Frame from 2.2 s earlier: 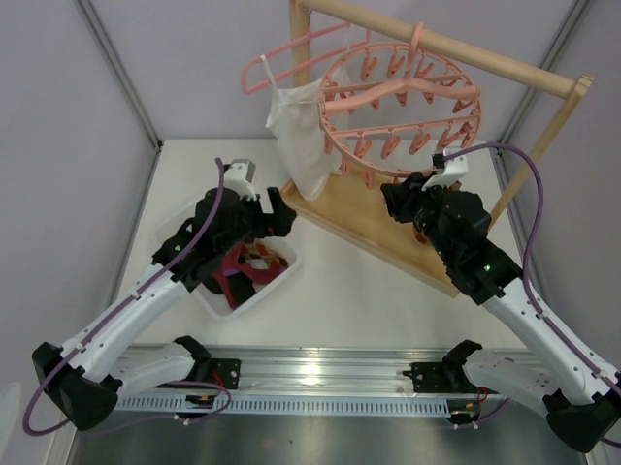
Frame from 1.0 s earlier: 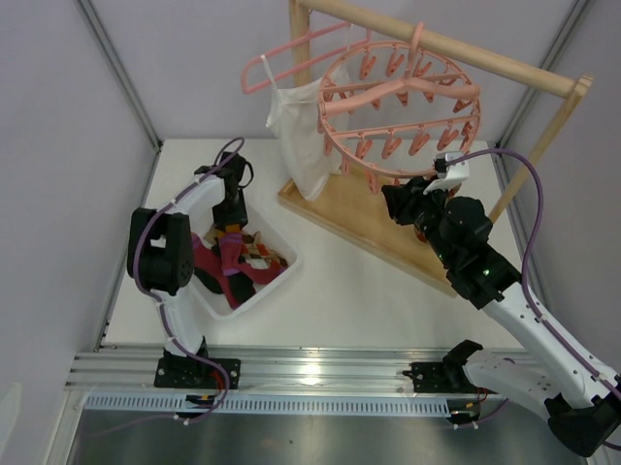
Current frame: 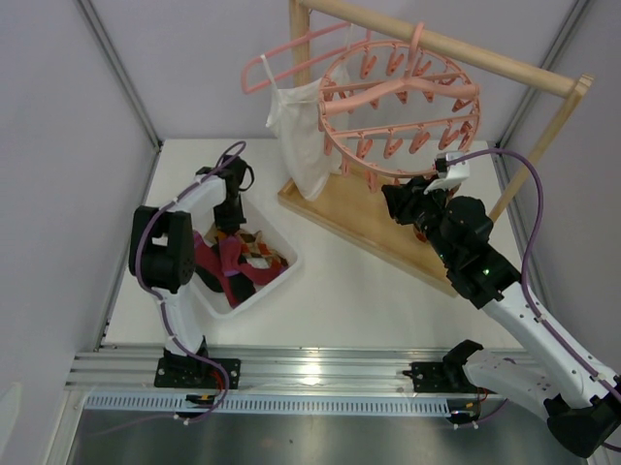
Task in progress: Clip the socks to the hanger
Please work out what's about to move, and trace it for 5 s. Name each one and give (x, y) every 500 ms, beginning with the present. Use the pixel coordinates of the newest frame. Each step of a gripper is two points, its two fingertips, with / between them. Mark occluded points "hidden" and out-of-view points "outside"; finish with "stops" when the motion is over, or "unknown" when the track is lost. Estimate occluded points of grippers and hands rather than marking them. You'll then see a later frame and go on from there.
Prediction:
maroon sock with orange cuff and purple toe: (243, 262) (242, 238) (249, 239) (311, 235) (342, 247) (371, 243) (364, 239) (368, 239) (371, 236) (375, 238) (389, 223)
robot's left gripper: (230, 235)/(230, 235) (229, 199)/(229, 199) (243, 205)/(243, 205) (324, 206)/(324, 206) (367, 219)/(367, 219) (376, 216)/(376, 216) (376, 216)/(376, 216) (380, 210)/(380, 210) (384, 211)/(384, 211) (379, 207)/(393, 218) (345, 201)/(373, 218)
robot's right gripper: (385, 186)/(393, 186) (387, 187)/(395, 186) (387, 187)/(394, 186) (385, 186)/(393, 185) (385, 186)/(392, 185) (384, 186)/(391, 185) (384, 186)/(391, 185) (384, 185)/(391, 184) (387, 186)/(397, 185) (387, 195)/(414, 193) (410, 188)/(438, 184)

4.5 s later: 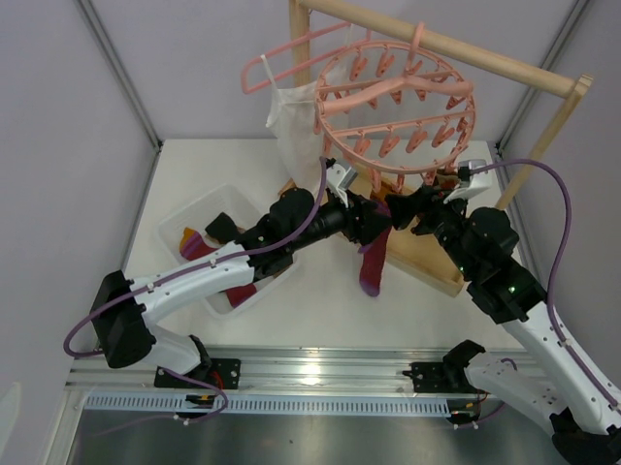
maroon sock with orange cuff and purple toe: (376, 238) (390, 222) (384, 222) (390, 219) (412, 209) (430, 195) (424, 201) (427, 206) (437, 209) (446, 217) (448, 214)
round pink clip hanger: (395, 108) (400, 106) (396, 106) (399, 105) (401, 105) (396, 107) (392, 106) (395, 106) (403, 109) (406, 115) (409, 118)
brown argyle sock: (435, 201) (437, 201) (439, 201) (440, 200) (441, 193) (449, 175) (446, 175) (448, 176) (453, 173) (461, 181) (465, 182)
robot's left gripper: (378, 206)/(394, 219) (338, 199)/(366, 215) (241, 201)/(273, 202) (230, 211)/(262, 210) (232, 212)/(264, 212) (258, 203)/(283, 213) (304, 152)/(328, 174) (327, 130)/(349, 154) (350, 149)/(370, 176) (363, 159)/(382, 189) (362, 157)/(382, 187)
robot's right gripper: (388, 195)/(416, 193) (410, 188)/(438, 183) (368, 199)/(390, 192) (376, 196)/(395, 194) (434, 172)/(452, 175) (447, 166)/(466, 171) (444, 168)/(463, 173) (442, 166)/(462, 170) (443, 170)/(463, 172) (435, 180)/(453, 179) (417, 186)/(433, 184)

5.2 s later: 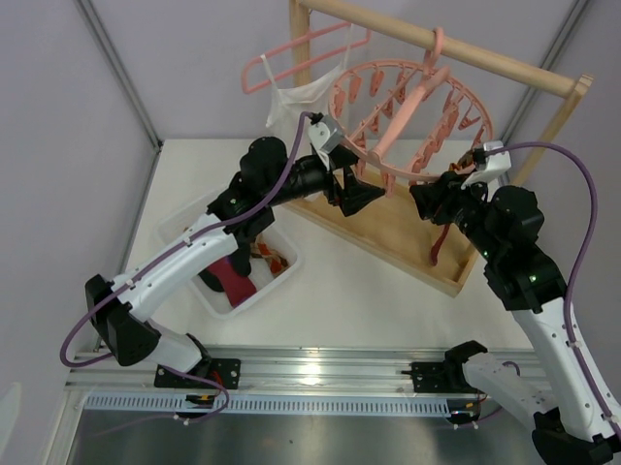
maroon sock with orange cuff and purple toe: (447, 211) (451, 206) (455, 201) (455, 199) (449, 201) (447, 203) (450, 203) (450, 201) stops
brown argyle sock: (466, 181) (468, 174) (469, 167) (469, 163) (466, 162) (464, 163) (465, 167) (465, 167) (461, 163) (456, 159) (454, 156)
robot's left gripper: (364, 159)/(385, 190) (367, 163)/(387, 194) (358, 173)/(379, 202) (350, 167)/(374, 193) (358, 154)/(382, 179) (360, 155)/(383, 181) (365, 159)/(388, 186) (367, 160)/(390, 188) (369, 161)/(391, 189) (372, 164)/(395, 193) (374, 165)/(396, 194)
robot's right gripper: (413, 186)/(429, 184) (429, 182)/(437, 182) (443, 181)/(448, 181) (444, 182)/(449, 182) (437, 185)/(444, 185) (435, 187)/(453, 187) (426, 188)/(455, 185) (426, 185)/(455, 183) (425, 183)/(453, 181) stops

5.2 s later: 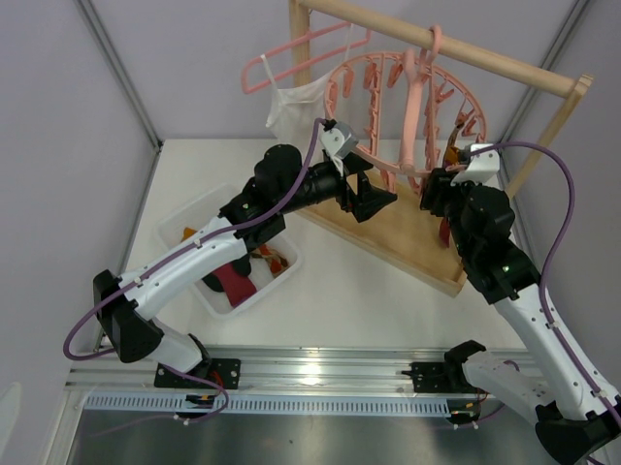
robot's left gripper: (374, 166)/(397, 195) (374, 166)/(397, 195) (365, 160)/(390, 186) (355, 165)/(381, 187) (387, 202)/(415, 217) (393, 195)/(425, 203) (394, 192)/(426, 196) (394, 193)/(425, 196) (393, 193)/(424, 196) (376, 210)/(399, 224) (411, 218)/(421, 237)
robot's right gripper: (427, 178)/(451, 177) (439, 177)/(450, 178) (440, 179)/(451, 181) (431, 180)/(440, 181) (425, 180)/(433, 182) (422, 180)/(431, 183) (421, 180)/(430, 182) (421, 181)/(429, 183) (420, 181)/(428, 183) (417, 181)/(425, 183) (415, 182)/(422, 183)

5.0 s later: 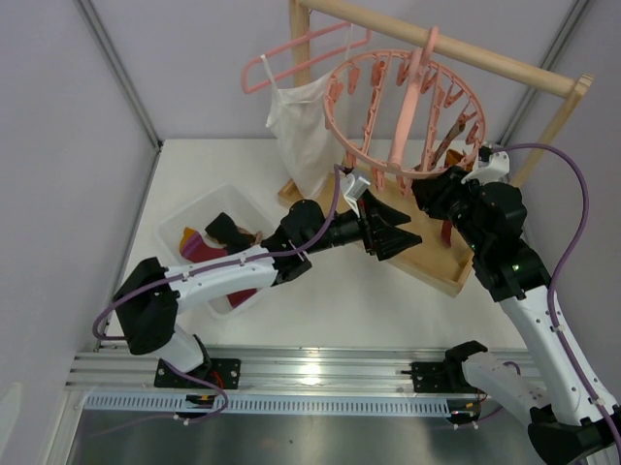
maroon sock with orange cuff and purple toe: (449, 197) (446, 200) (445, 199) (447, 200) (447, 200) (446, 198) (447, 194) (445, 192) (442, 190) (433, 190) (433, 191)
round pink clip hanger: (404, 113) (404, 113) (403, 113) (403, 115) (403, 116) (403, 116) (401, 114) (396, 111) (391, 108) stops
brown argyle sock: (449, 151) (460, 151) (447, 150) (453, 152) (454, 154) (451, 153) (449, 150) (447, 147) (445, 144) (437, 142) (435, 142)
robot's left gripper: (411, 219)/(421, 237) (410, 196)/(425, 210) (411, 196)/(424, 210) (389, 193)/(407, 210) (388, 184)/(408, 200) (382, 177)/(403, 188) (380, 175)/(401, 185) stops
robot's right gripper: (415, 182)/(422, 183) (414, 182)/(422, 183) (414, 182)/(422, 184) (416, 181)/(424, 182) (416, 181)/(424, 183) (418, 181)/(428, 183) (421, 178)/(437, 182) (422, 173)/(445, 177) (422, 171)/(447, 172) (415, 171)/(438, 168) (407, 178)/(429, 174)

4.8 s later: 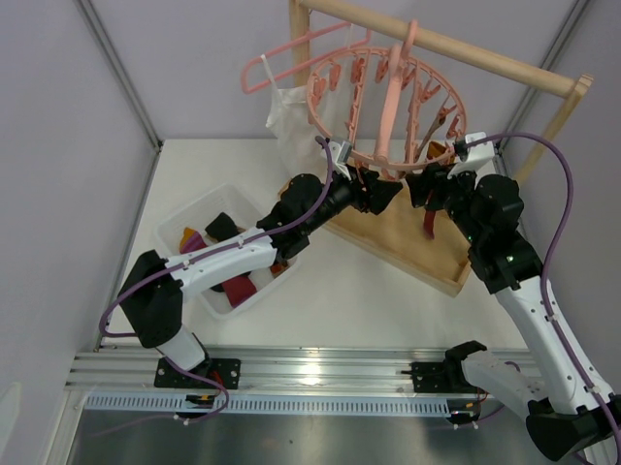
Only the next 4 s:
maroon sock with orange cuff and purple toe: (432, 190) (437, 194) (431, 193) (431, 192) (433, 191) (434, 189) (444, 194) (430, 191) (427, 190)
brown argyle sock: (431, 141) (445, 142) (437, 144) (438, 144) (438, 143) (440, 143) (452, 145) (438, 146) (440, 144)

